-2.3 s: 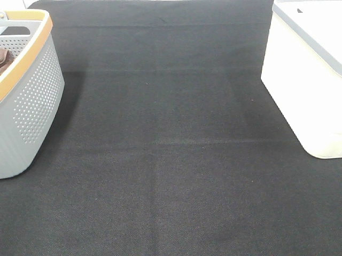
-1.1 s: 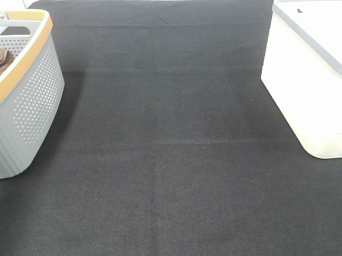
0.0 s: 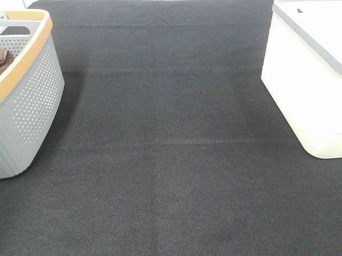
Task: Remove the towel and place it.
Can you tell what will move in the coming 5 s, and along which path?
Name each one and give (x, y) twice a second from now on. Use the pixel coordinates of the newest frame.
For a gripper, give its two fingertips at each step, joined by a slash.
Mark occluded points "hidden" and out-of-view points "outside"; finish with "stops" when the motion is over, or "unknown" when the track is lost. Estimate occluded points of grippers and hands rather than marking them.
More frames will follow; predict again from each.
brown towel: hidden hidden hidden hidden hidden (4, 47) (30, 34) (90, 34) (172, 50) (180, 52) (172, 58)
right gripper: outside outside outside outside outside outside outside outside (160, 35)/(168, 50) (151, 61)/(158, 73) (153, 74)/(161, 85)

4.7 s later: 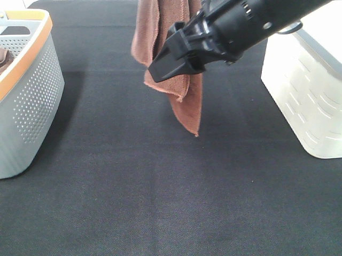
brown towel: (172, 53) (172, 62) (171, 70) (171, 79) (170, 87) (170, 95) (169, 104) (168, 112) (168, 120) (167, 129) (167, 137)
right gripper: (150, 70)/(157, 82) (156, 77)/(165, 87) (161, 85)/(174, 93) (167, 92)/(182, 99) (173, 99)/(191, 104) (179, 107)/(199, 110) (185, 114)/(208, 116) (191, 121)/(216, 121) (197, 129)/(225, 127) (203, 136)/(233, 133) (209, 144)/(242, 138)

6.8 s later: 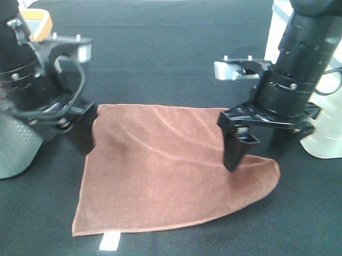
brown towel: (165, 167) (165, 171) (165, 171) (165, 171) (166, 163) (171, 165) (171, 166) (170, 161) (170, 166) (169, 171) (169, 175)
left gripper: (88, 153)/(49, 140) (102, 139)/(63, 129) (102, 139)/(63, 129) (102, 139)/(63, 129) (102, 139)/(63, 129) (110, 130)/(70, 121) (130, 153)/(94, 148) (130, 172)/(96, 166) outside outside outside
right gripper: (230, 170)/(273, 159) (225, 196)/(267, 187) (227, 204)/(270, 194) (230, 201)/(272, 189) (232, 152)/(271, 142) (234, 155)/(272, 145) (229, 157)/(270, 148) (240, 111)/(277, 100) outside outside outside

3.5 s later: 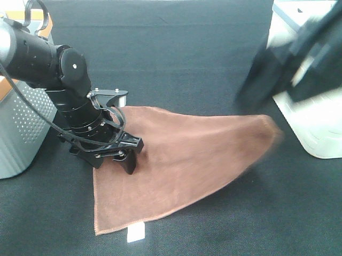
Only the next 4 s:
brown towel: (170, 161) (170, 166) (169, 171) (169, 175) stops

